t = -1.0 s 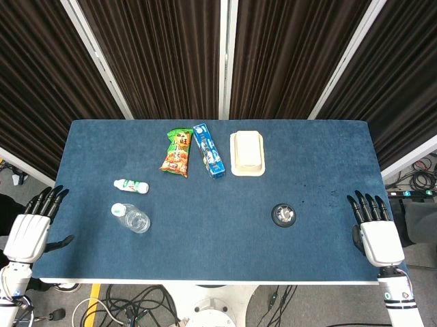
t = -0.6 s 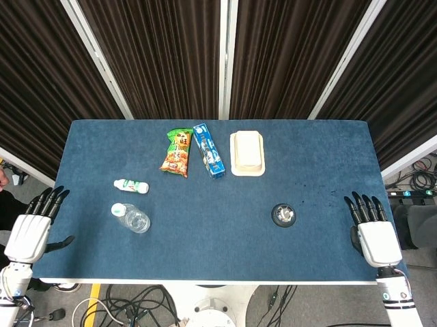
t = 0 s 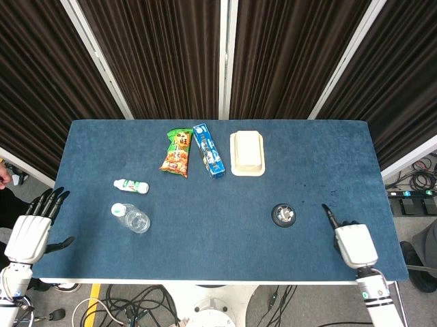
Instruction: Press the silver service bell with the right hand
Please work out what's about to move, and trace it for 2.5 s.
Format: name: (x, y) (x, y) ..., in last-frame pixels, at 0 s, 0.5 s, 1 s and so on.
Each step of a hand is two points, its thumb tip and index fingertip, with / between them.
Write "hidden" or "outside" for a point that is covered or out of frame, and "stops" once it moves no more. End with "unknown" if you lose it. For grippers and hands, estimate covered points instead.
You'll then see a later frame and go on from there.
left robot hand: (74, 238)/(69, 191) (70, 238)/(66, 191) (68, 236)/(62, 190) (67, 236)/(61, 190) (66, 237)/(60, 191) (69, 238)/(64, 191)
right robot hand: (337, 235)/(323, 204) (303, 238)/(286, 215) (303, 235)/(287, 211) (302, 234)/(287, 211) (302, 236)/(287, 211) (334, 225)/(320, 192)

